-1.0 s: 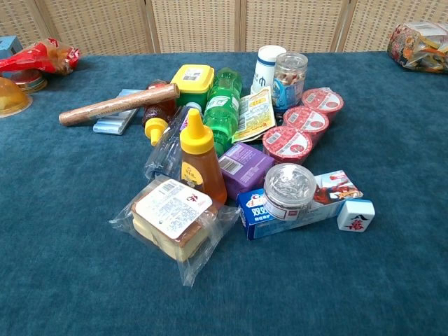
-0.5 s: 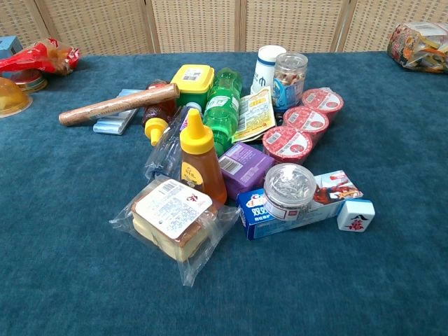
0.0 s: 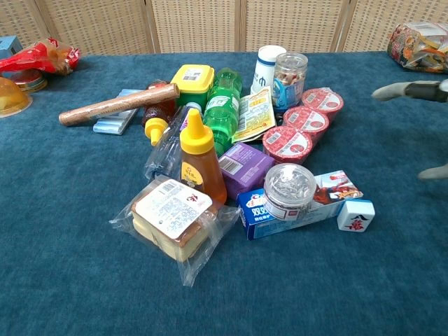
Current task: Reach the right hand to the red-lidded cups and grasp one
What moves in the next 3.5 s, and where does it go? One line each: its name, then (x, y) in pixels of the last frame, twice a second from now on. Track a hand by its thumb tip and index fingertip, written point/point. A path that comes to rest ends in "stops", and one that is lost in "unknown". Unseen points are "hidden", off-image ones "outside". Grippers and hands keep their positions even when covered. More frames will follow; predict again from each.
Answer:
pack of red-lidded cups: (303, 127) (303, 127) (303, 127) (305, 128) (320, 130) (347, 123) (352, 99) (343, 63)
right robot hand: (419, 176)/(372, 95) (363, 171)/(313, 104) (334, 170)/(282, 109) (322, 173)/(272, 120) (329, 169)/(288, 127) (347, 151)/(317, 114) (346, 125)/(322, 85) (330, 93)/(311, 45)

